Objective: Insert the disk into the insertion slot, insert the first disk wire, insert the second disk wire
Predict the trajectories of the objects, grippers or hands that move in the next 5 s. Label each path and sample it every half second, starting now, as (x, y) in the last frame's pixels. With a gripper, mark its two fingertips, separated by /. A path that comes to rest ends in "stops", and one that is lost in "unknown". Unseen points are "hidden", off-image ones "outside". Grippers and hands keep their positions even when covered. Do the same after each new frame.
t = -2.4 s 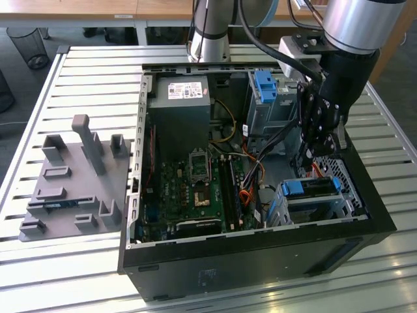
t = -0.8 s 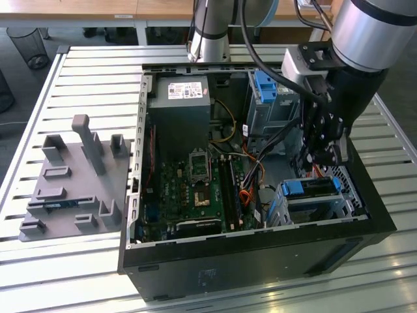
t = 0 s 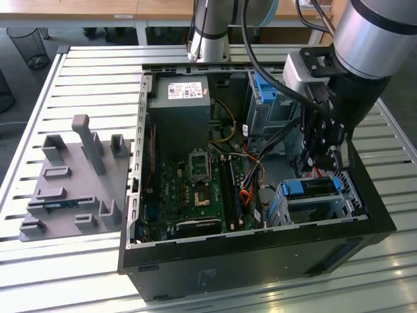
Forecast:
gripper: (307, 162)/(308, 164) (309, 165)/(310, 167) (309, 165)/(311, 168) (311, 167)/(312, 170) (311, 169)/(313, 171) (311, 169)/(313, 172) (314, 170)/(315, 173) stops

